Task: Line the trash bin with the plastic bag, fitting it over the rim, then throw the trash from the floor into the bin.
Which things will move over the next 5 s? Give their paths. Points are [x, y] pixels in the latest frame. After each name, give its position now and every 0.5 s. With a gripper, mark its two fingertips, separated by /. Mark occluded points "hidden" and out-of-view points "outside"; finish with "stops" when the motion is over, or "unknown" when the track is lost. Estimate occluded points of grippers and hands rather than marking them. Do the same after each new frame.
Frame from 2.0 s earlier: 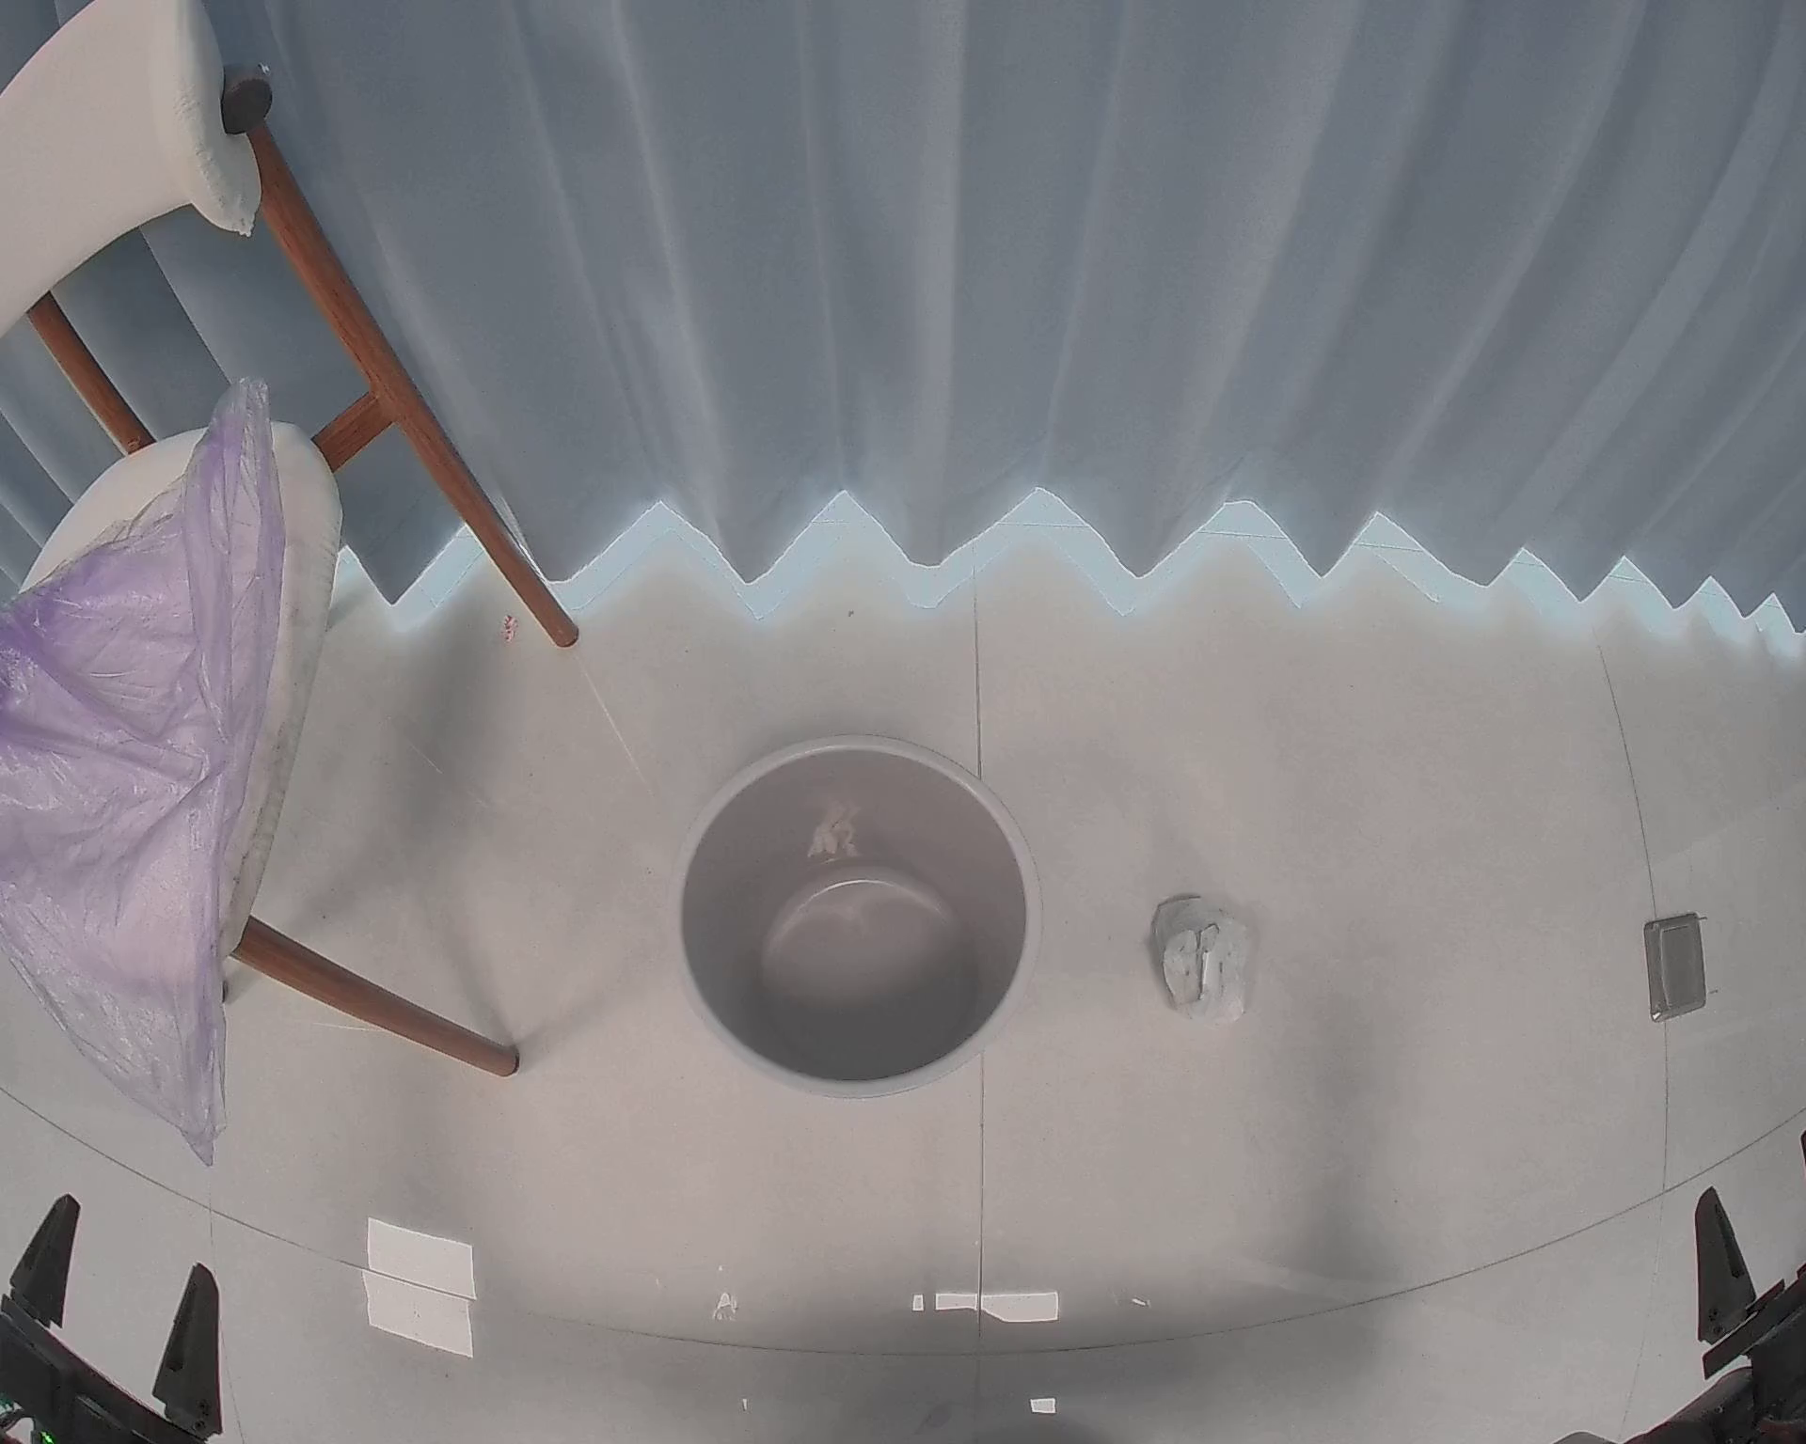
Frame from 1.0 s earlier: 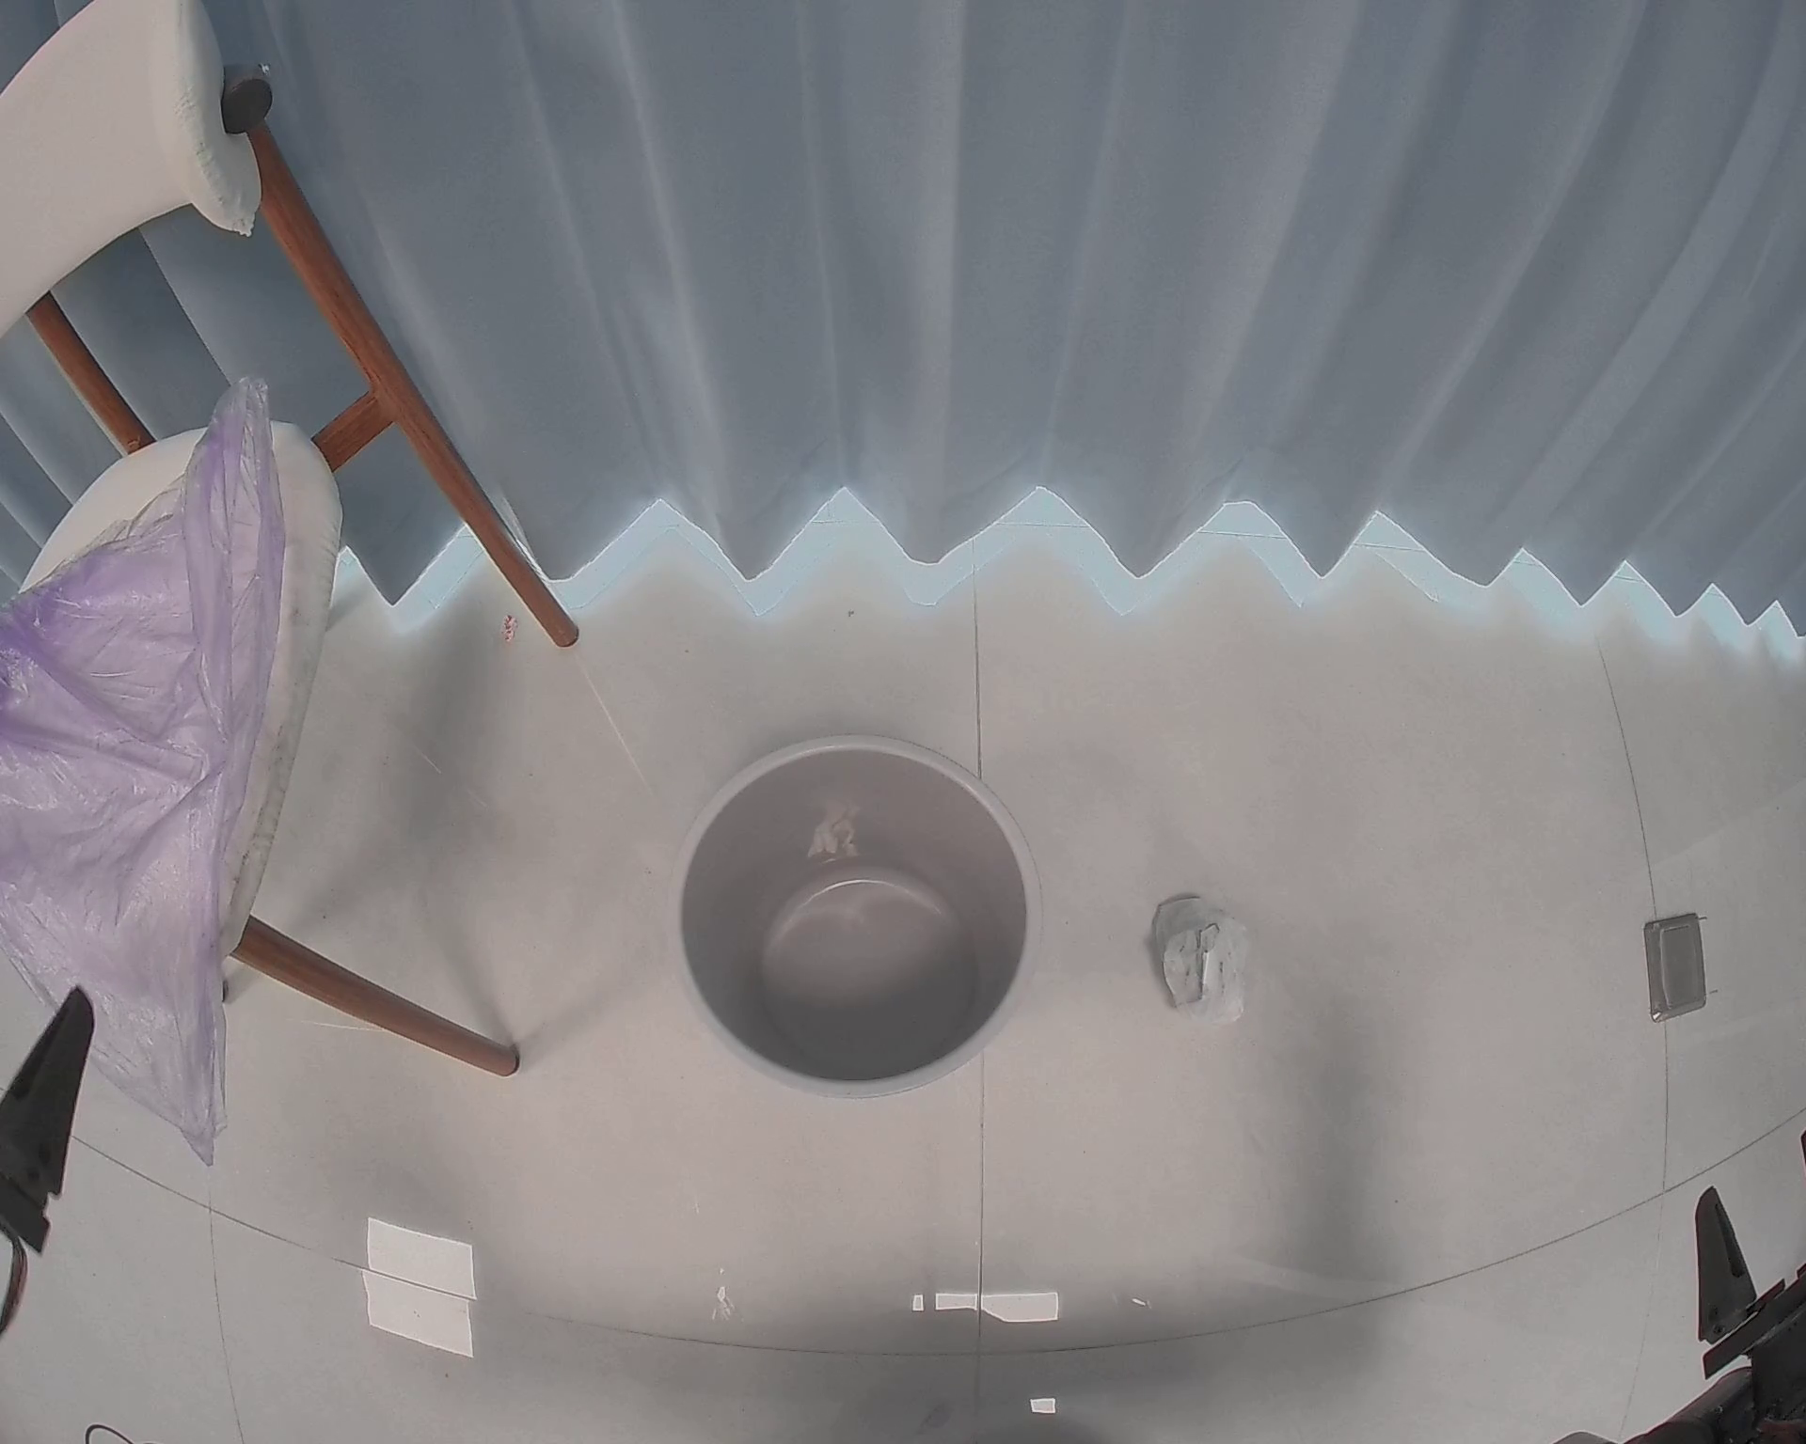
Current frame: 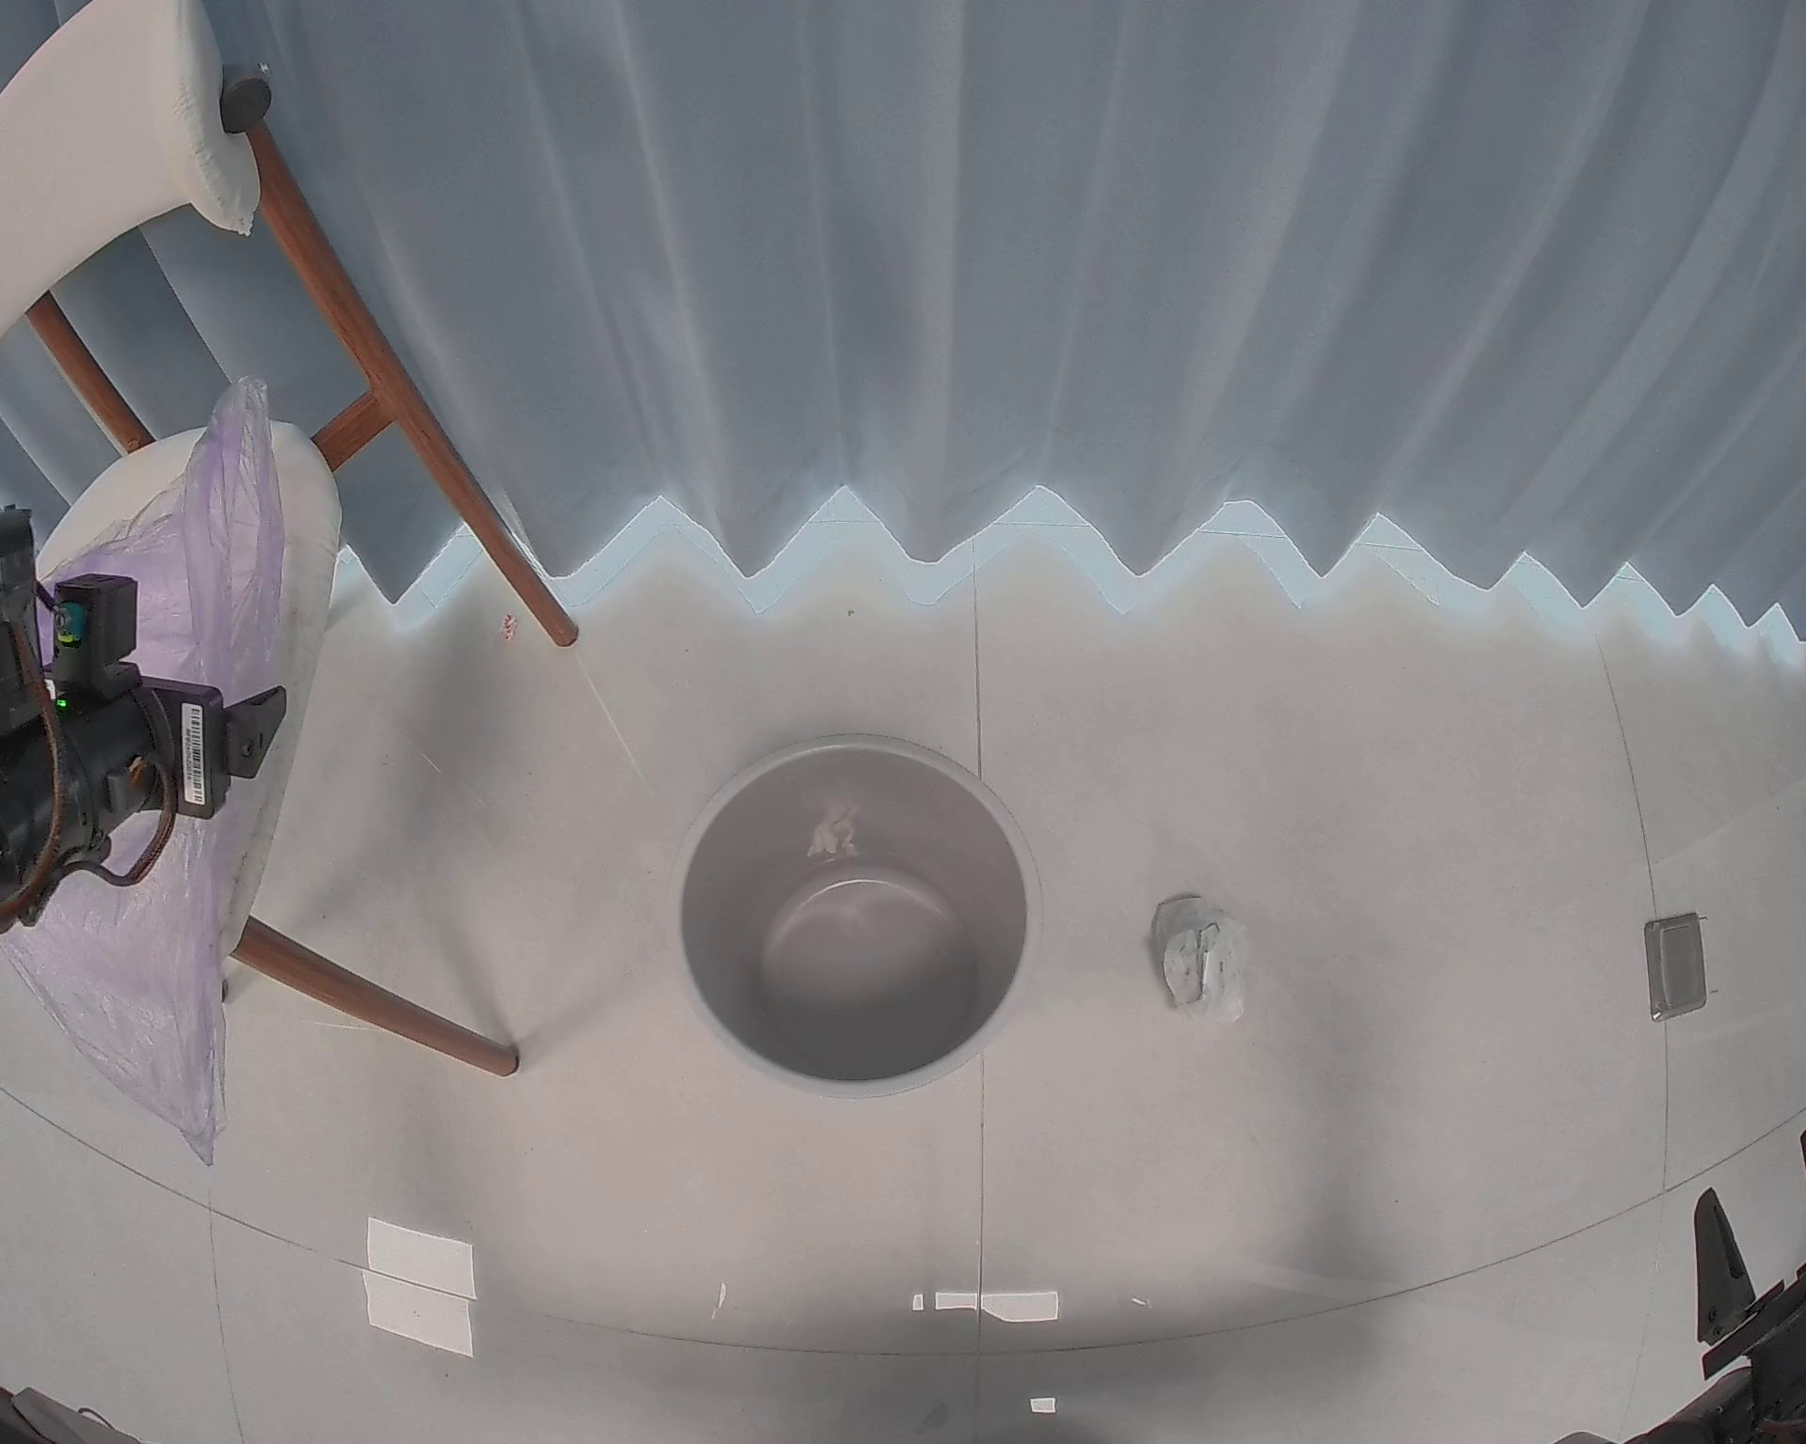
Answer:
purple plastic bag: [135, 756] [137, 756] [133, 754] [108, 748] [83, 741] [164, 716] [314, 679] [479, 649] [614, 792] [666, 845] [697, 874]
robot's left gripper: [136, 680]/[277, 702] [172, 668]/[310, 693] [220, 682]/[227, 683] [161, 694]/[167, 693] [88, 663]/[91, 656] [146, 575]/[146, 568] [321, 628]/[315, 623] [502, 576]/[499, 569] [618, 631]/[616, 626] [591, 637]/[592, 632] [590, 631]/[591, 627]

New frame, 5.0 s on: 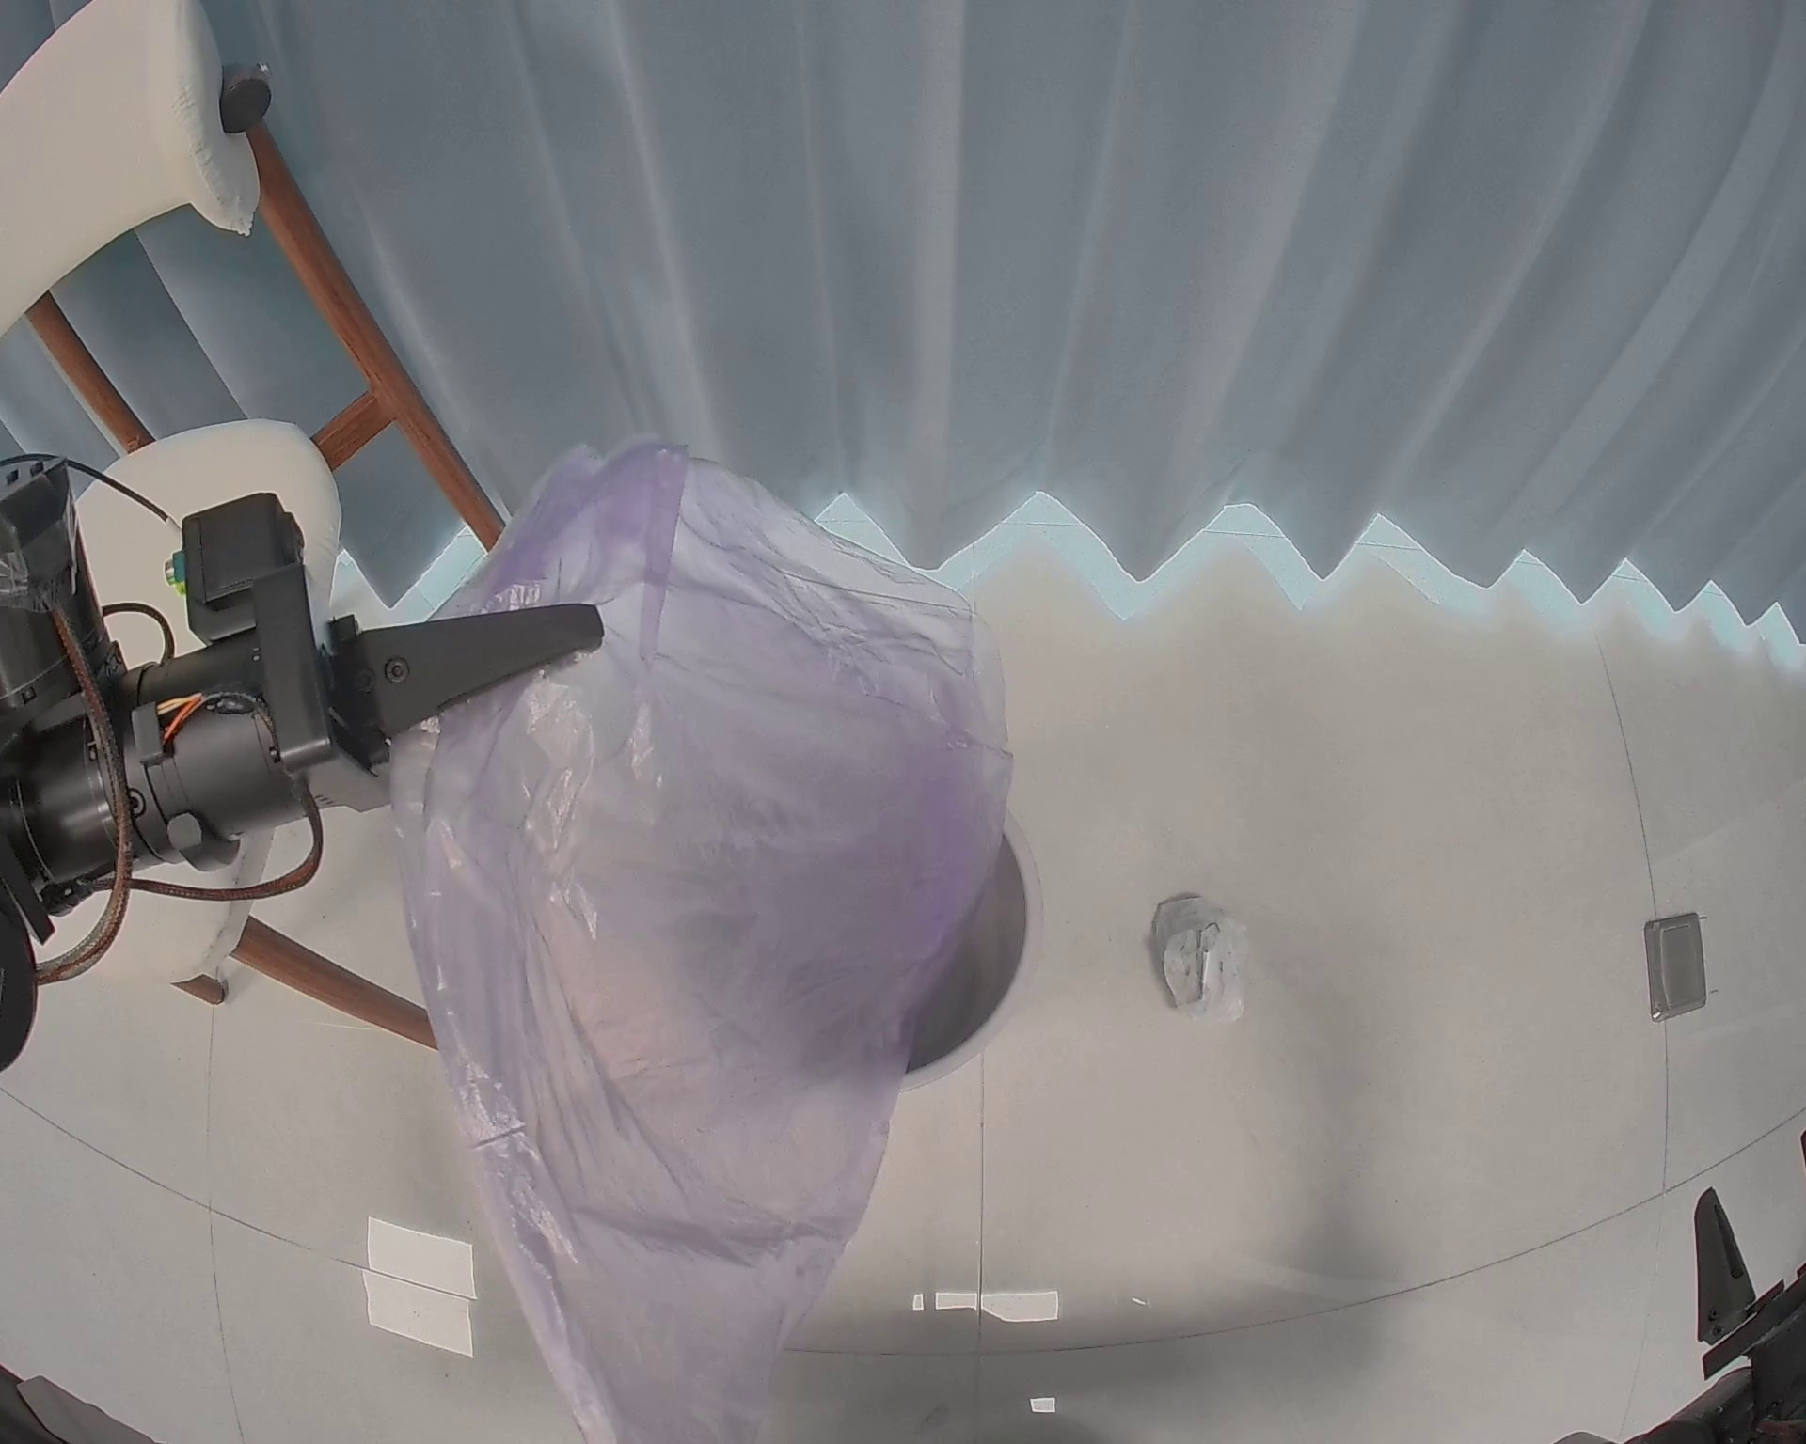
purple plastic bag: [697, 874] [707, 894] [716, 928] [722, 973] [736, 1009] [763, 1027] [790, 1046] [784, 1072] stops
robot's left gripper: [590, 631]/[591, 627] [665, 749]/[667, 745] [671, 805]/[673, 802] [705, 799]/[707, 797] [722, 908]/[726, 910] [878, 921]/[883, 926] [887, 945]/[891, 953] [867, 1005]/[871, 1013] [898, 1008]/[902, 1016] [889, 1019]/[893, 1028] [904, 1024]/[908, 1033]
robot's right gripper: [1709, 1198]/[1804, 1142] [1709, 1198]/[1804, 1142] [1709, 1198]/[1804, 1142] [1709, 1198]/[1804, 1142] [1709, 1198]/[1804, 1142] [1709, 1198]/[1804, 1142] [1710, 1197]/[1804, 1143] [1710, 1198]/[1804, 1143] [1708, 1200]/[1804, 1141] [1708, 1200]/outside [1738, 1119]/outside

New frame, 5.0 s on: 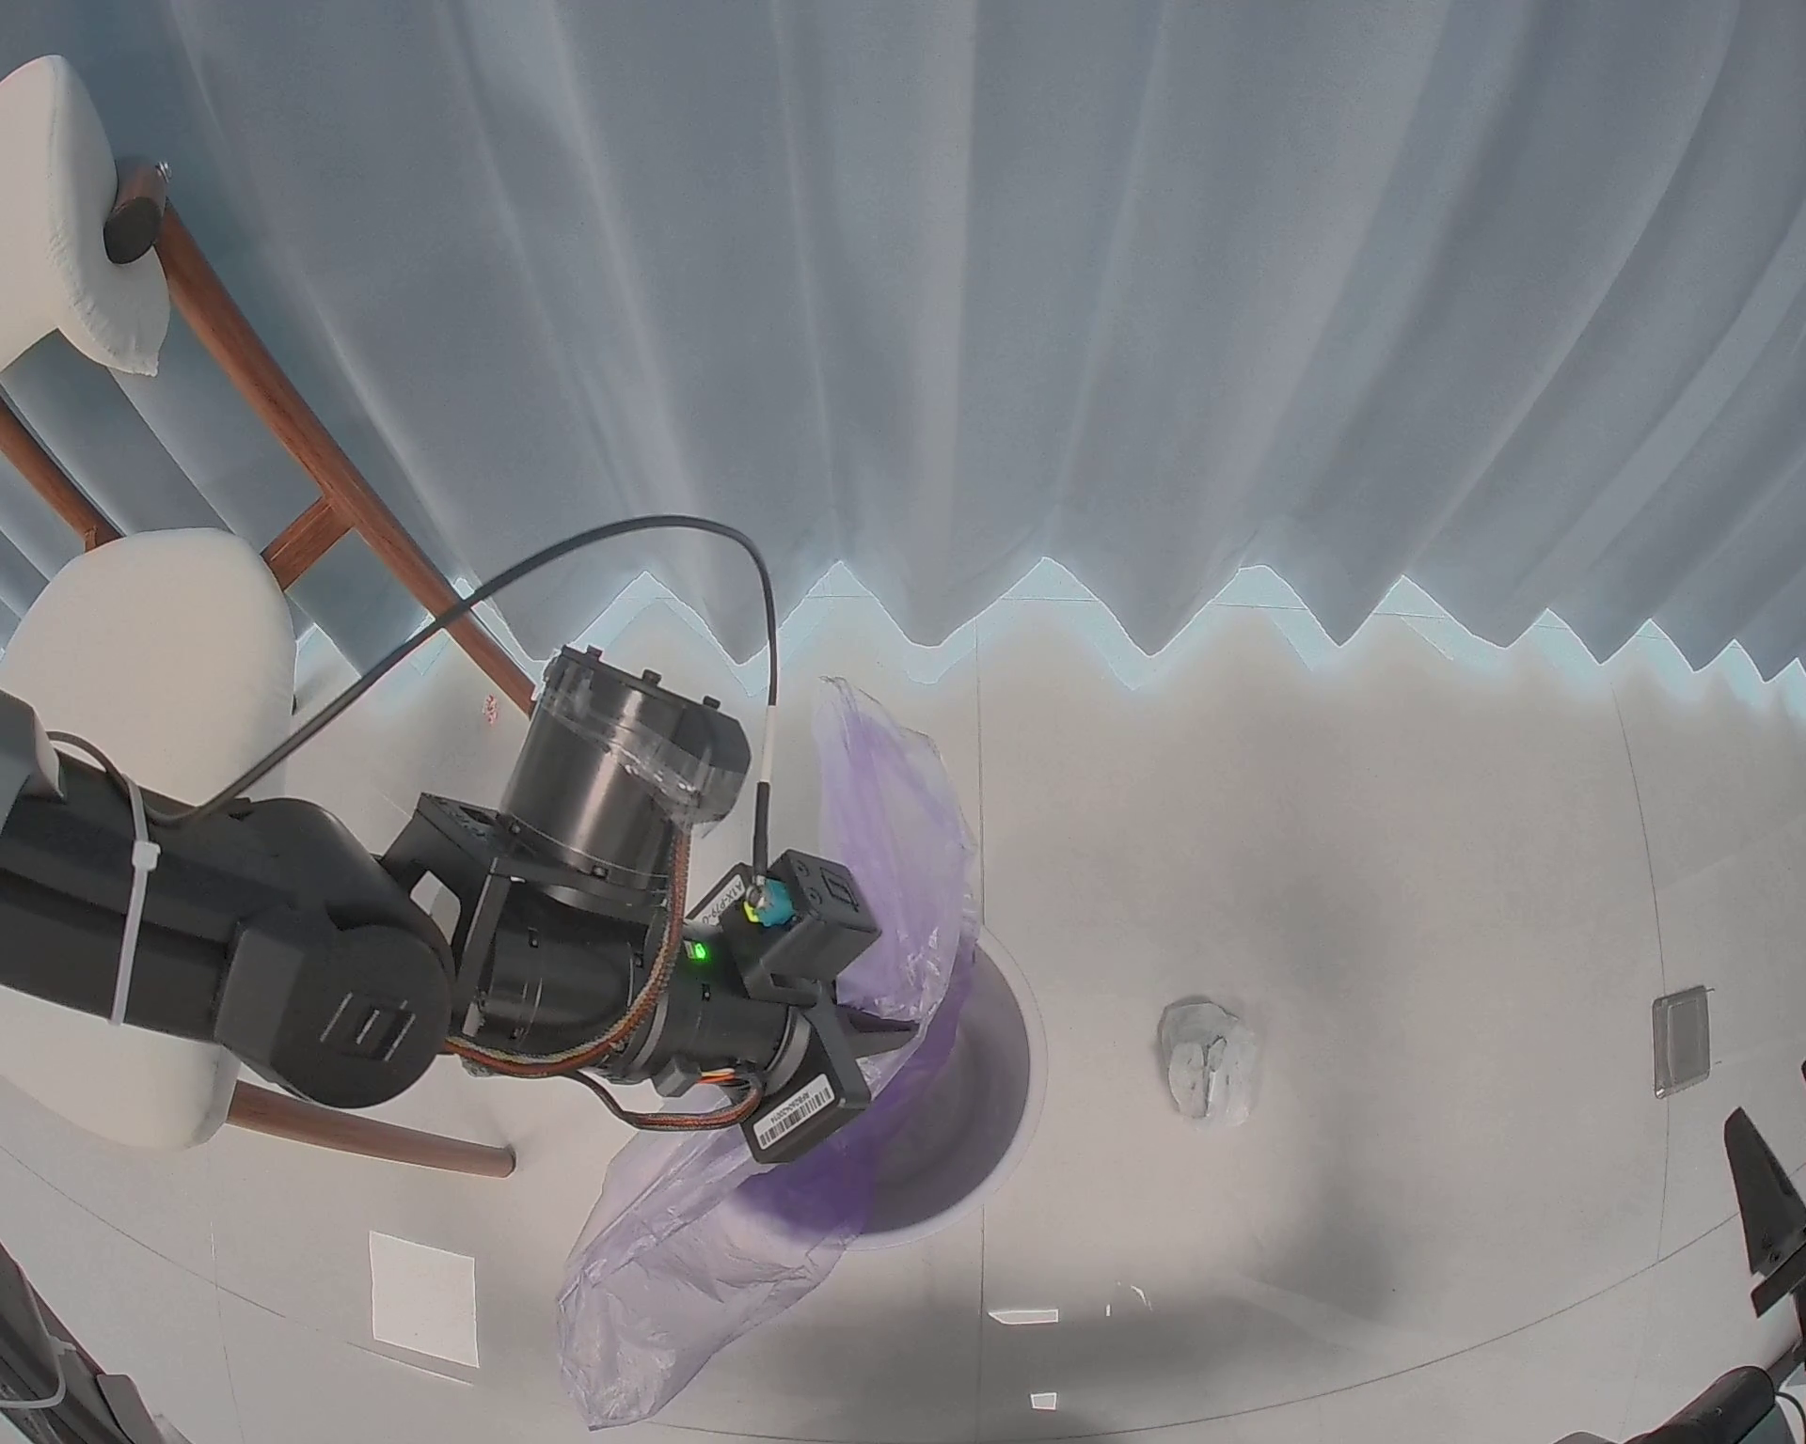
purple plastic bag: [790, 1077] [787, 1086] [863, 1114] [882, 1116] [884, 1117] [881, 1117] [867, 1114] [874, 1115] [883, 1109] stops
robot's left gripper: [904, 1024]/[908, 1033] [907, 1064]/[911, 1073] [967, 1126]/[971, 1135] [989, 1140]/[993, 1149] [992, 1144]/[996, 1154] [988, 1145]/[992, 1154] [975, 1138]/[979, 1147] [974, 1129]/[978, 1138] [980, 1116]/[984, 1126] [981, 1111]/[985, 1121] [986, 1100]/[990, 1109]
robot's right gripper: [1738, 1119]/outside [1684, 881]/[1684, 954] [1341, 941]/[1433, 974] [1171, 957]/[1292, 959] [1067, 916]/[1208, 909] [1029, 879]/[1177, 870] [1012, 898]/[1165, 882] [1068, 944]/[1213, 924] [1037, 928]/[1184, 911] [1026, 917]/[1161, 906] [1093, 891]/[1102, 891]

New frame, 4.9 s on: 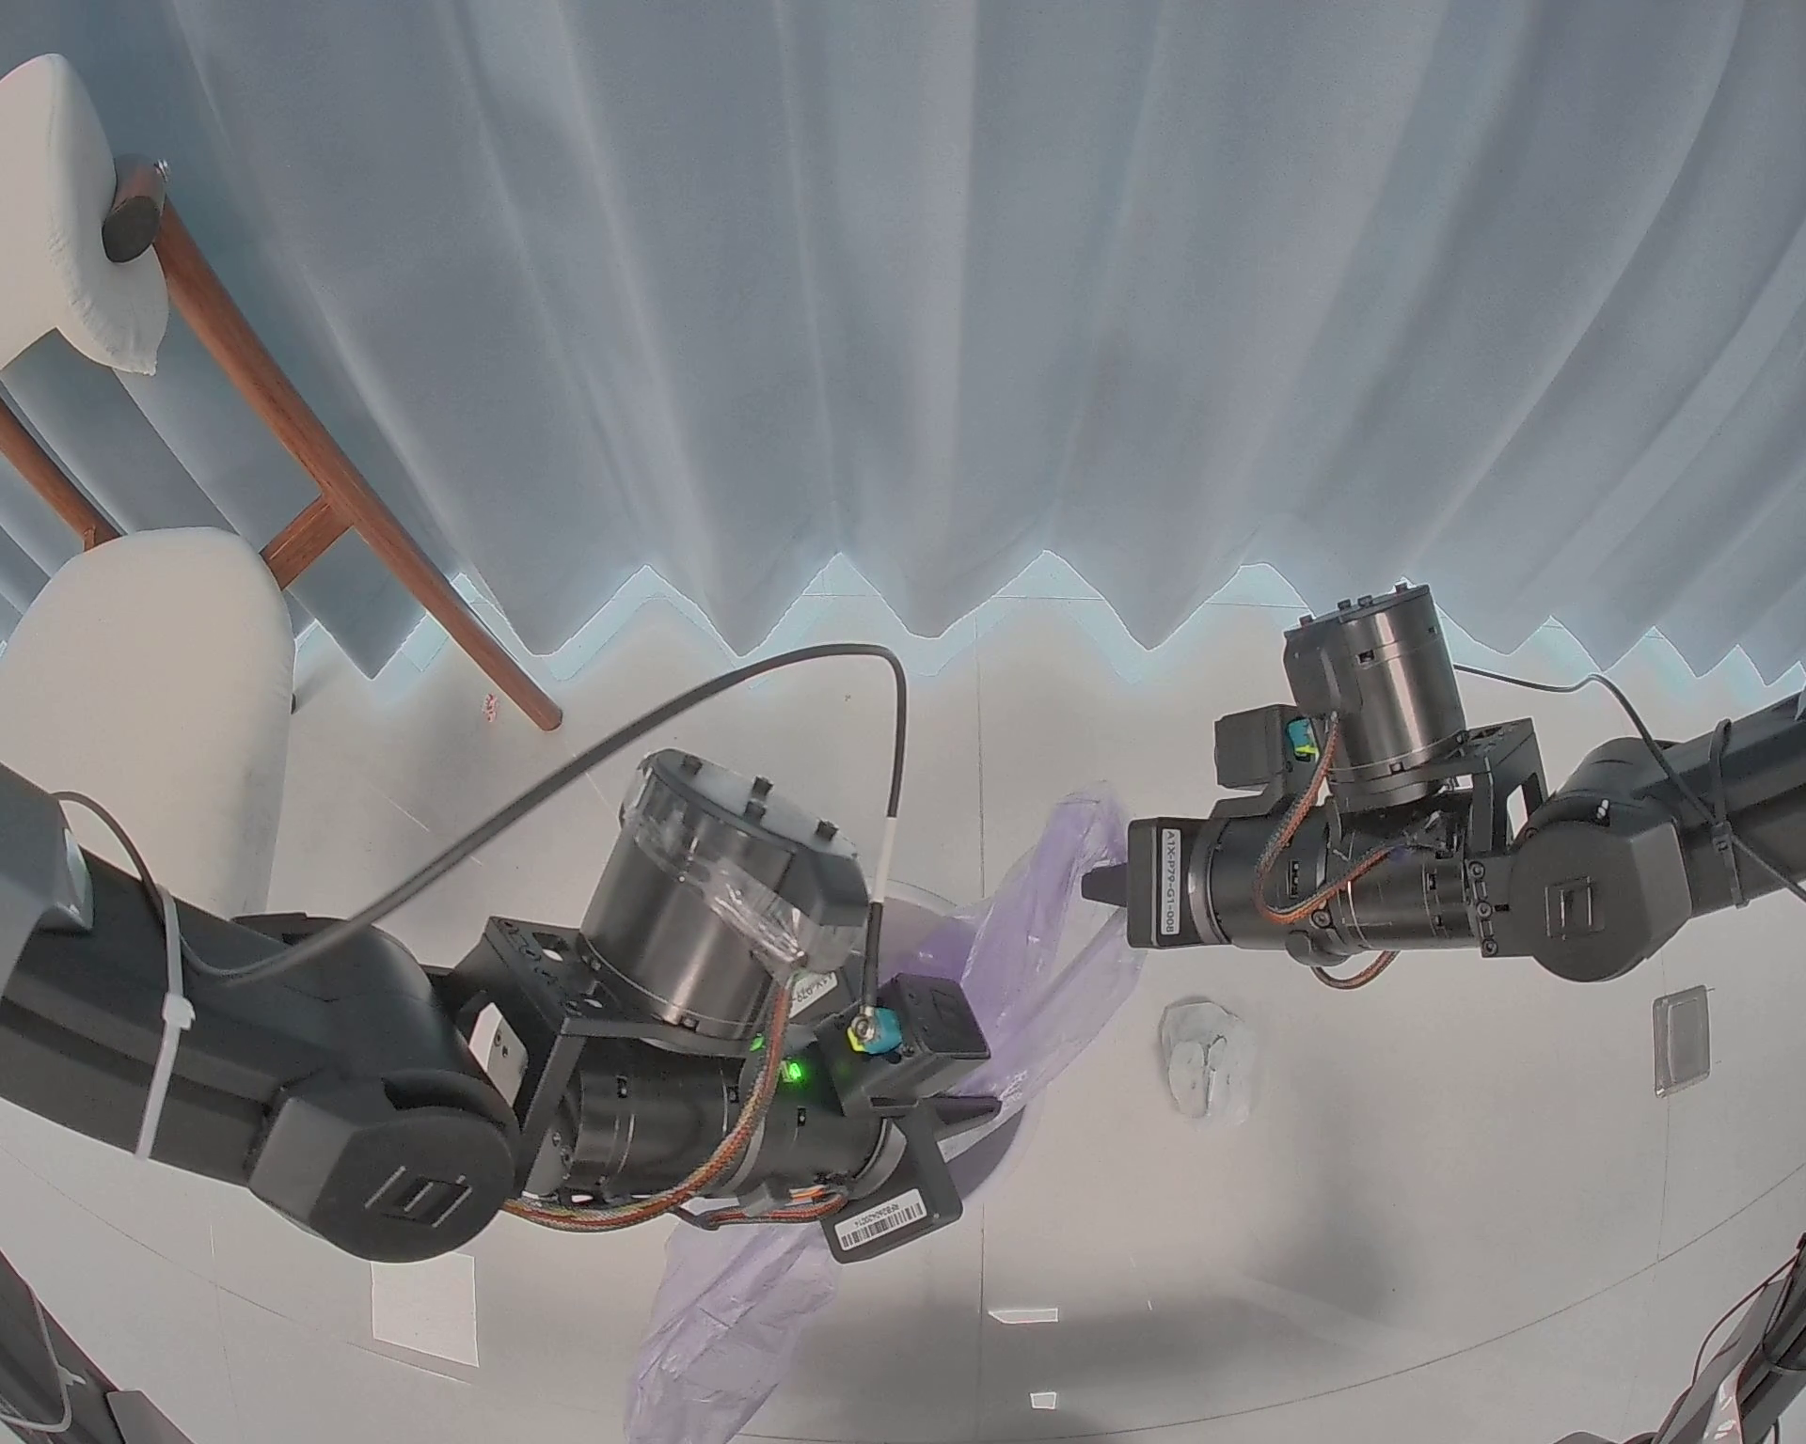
purple plastic bag: [897, 1100] [876, 1104] [881, 1101] [904, 1092] [921, 1084] [924, 1078] [926, 1073] [914, 1074] [895, 1065] [896, 1019] [897, 973]
robot's left gripper: [986, 1099]/[990, 1109] [965, 1088]/[973, 1104] [873, 1008]/[1034, 1131] [695, 1085]/[862, 1180] [563, 1178]/[711, 1276] [602, 1226]/[747, 1337] [620, 1190]/[762, 1292] [656, 1186]/[749, 1246] [681, 1139]/[688, 1141] [683, 1045]/[690, 1046] [684, 974]/[691, 974]
robot's right gripper: [1094, 891]/[1102, 891] [1091, 860]/[1099, 860] [1110, 868]/[1118, 868] [1145, 871]/[1153, 872] [1170, 869]/[1176, 870] [1163, 859]/[1170, 859] [1160, 843]/[1166, 844] [1157, 846]/[1164, 847] [1095, 895]/[1102, 895] [990, 932]/[998, 932] [1154, 861]/[1161, 862]

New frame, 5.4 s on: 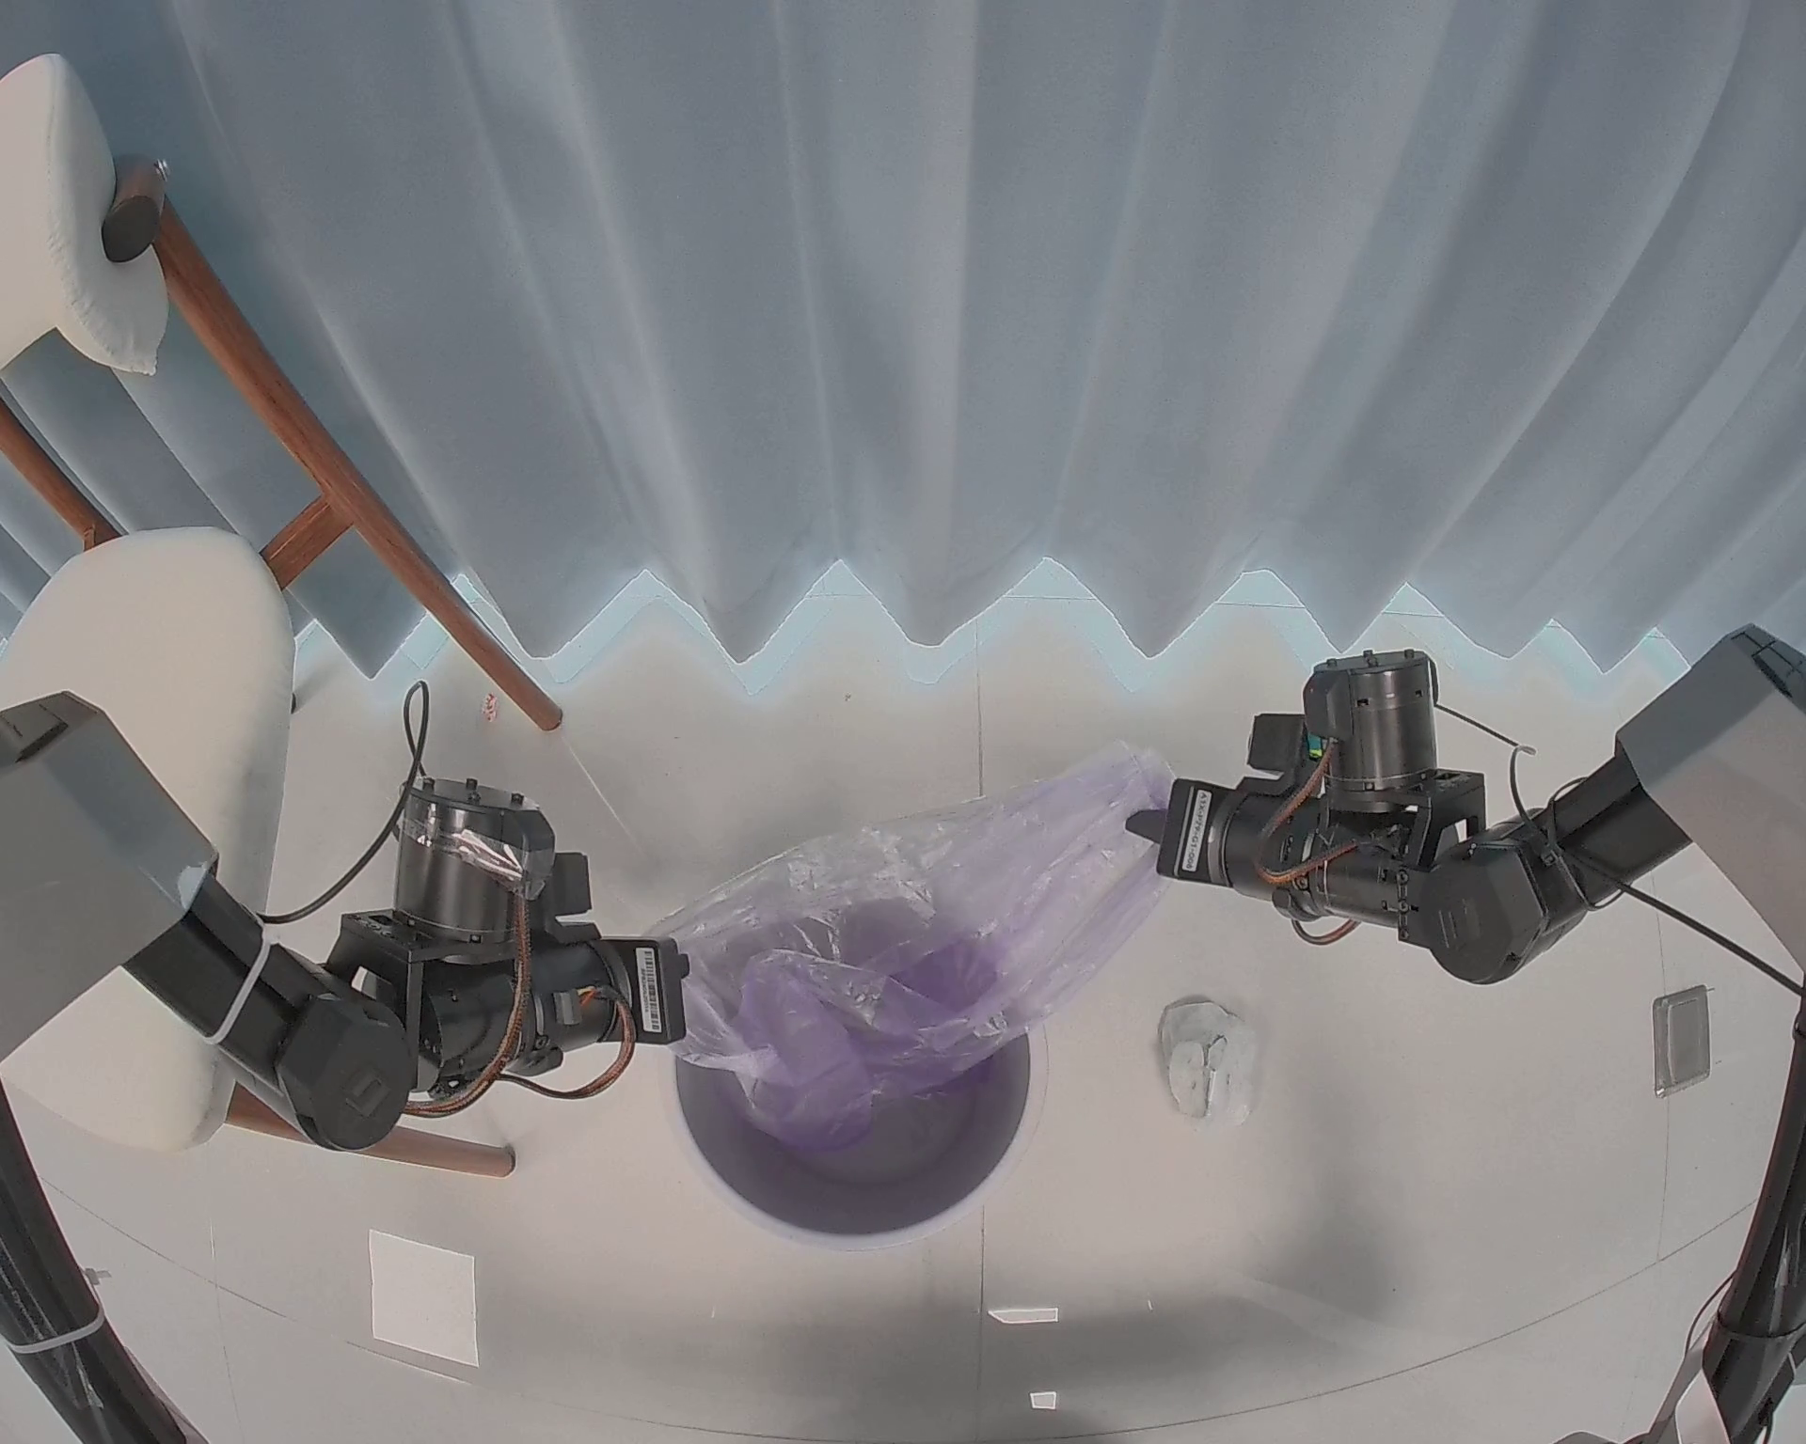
purple plastic bag: [897, 939] [856, 931] [849, 948] [852, 949] [851, 958] [851, 1042] [856, 1121] [858, 1141] stops
robot's left gripper: [678, 966]/[684, 966] [629, 960]/[636, 960] [636, 978]/[642, 978] [637, 957]/[644, 957] [625, 969]/[632, 969] [575, 1165]/[581, 1166] [566, 1231]/[573, 1232] [583, 1211]/[589, 1213] [572, 1154]/[578, 1155] [571, 1147]/[605, 1156] [509, 1127]/[636, 1167]
robot's right gripper: [1135, 824]/[1141, 826] [1075, 778]/[1084, 780] [992, 843]/[1111, 914] [937, 920]/[1069, 984] [989, 966]/[1002, 971] [1071, 1098]/[1078, 1099] [1099, 1178]/[1107, 1177] [1130, 1174]/[1137, 1173] [1136, 1142]/[1143, 1141] [1137, 1143]/[1148, 1141] [1108, 1163]/[1231, 1136]

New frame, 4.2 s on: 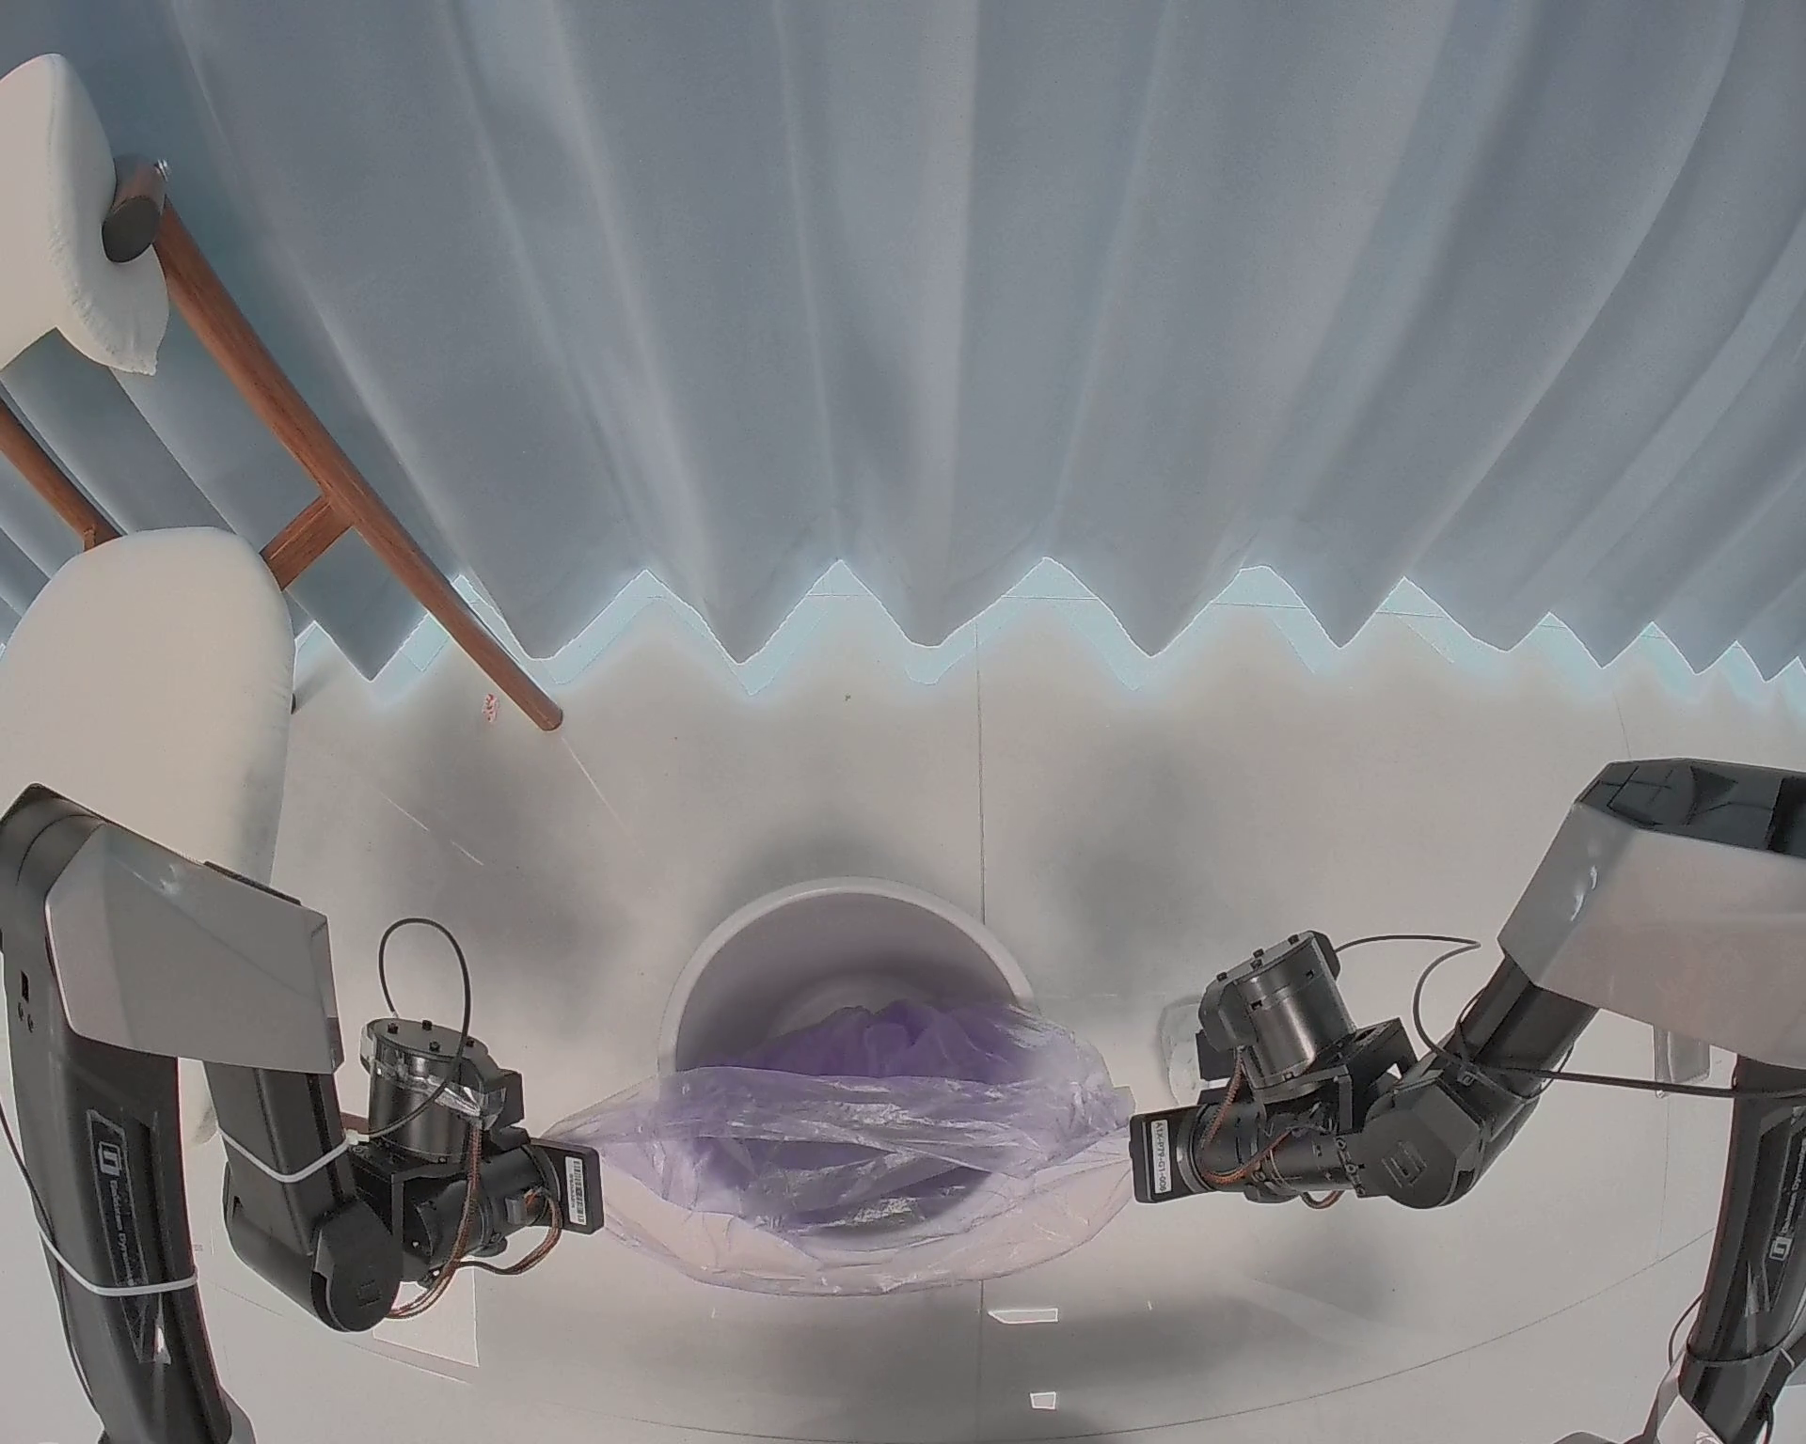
purple plastic bag: [858, 1145] [864, 1145] [871, 1145] [874, 1145] [872, 1146] [870, 1147] [869, 1147] [868, 1145] [857, 1144] [838, 1152] [824, 1158]
robot's left gripper: [579, 1150]/[585, 1151] [534, 1134]/[649, 1167] [510, 1075]/[640, 1123] [603, 987]/[738, 1056] [632, 946]/[755, 1088] [687, 1005]/[775, 1151] [716, 1056]/[779, 1159] [749, 1097]/[753, 1104] [718, 1061]/[722, 1067] [695, 1027]/[700, 1033] [681, 1002]/[687, 1004]
robot's right gripper: [1140, 1150]/[1147, 1148] [1101, 1148]/[1186, 1133] [1122, 1149]/[1241, 1118] [1161, 1043]/[1273, 1019] [1163, 1020]/[1279, 977] [1139, 1070]/[1254, 1009] [1079, 1143]/[1192, 1055] [1029, 1099]/[1144, 1022] [1079, 1016]/[1090, 1009] [1054, 978]/[1061, 975] [1014, 944]/[1020, 944]

